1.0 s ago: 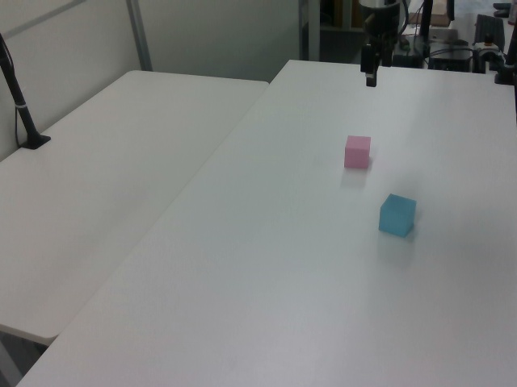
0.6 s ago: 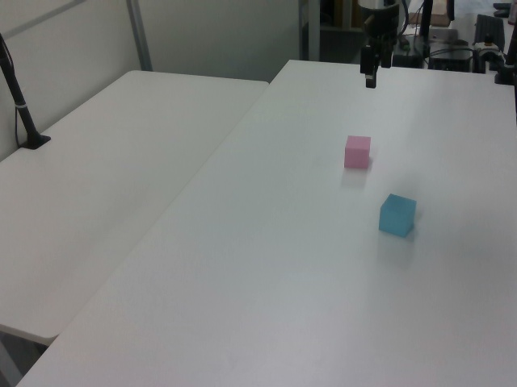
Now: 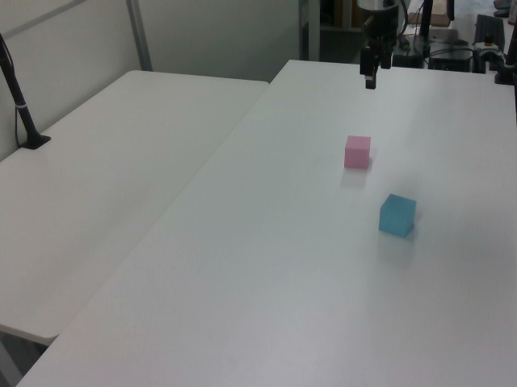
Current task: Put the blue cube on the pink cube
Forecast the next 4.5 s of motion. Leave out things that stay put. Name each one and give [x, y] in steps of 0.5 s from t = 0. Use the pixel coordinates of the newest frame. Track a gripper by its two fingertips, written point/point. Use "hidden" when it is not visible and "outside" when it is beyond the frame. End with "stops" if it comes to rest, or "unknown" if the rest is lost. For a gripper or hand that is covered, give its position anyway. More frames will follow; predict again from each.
blue cube: [397, 215] [397, 215] [397, 215] [397, 215] [397, 216] [378, 151] [359, 116] [353, 131] [361, 131] [364, 131]
gripper: [385, 70]/[371, 88] [387, 82]/[376, 100] [411, 140]/[408, 163] [406, 192]/[402, 218] [403, 211]/[398, 235] [382, 148]/[378, 162] [365, 116]/[358, 127] [358, 131]/[353, 142] [366, 129]/[362, 141] [369, 122]/[363, 140]

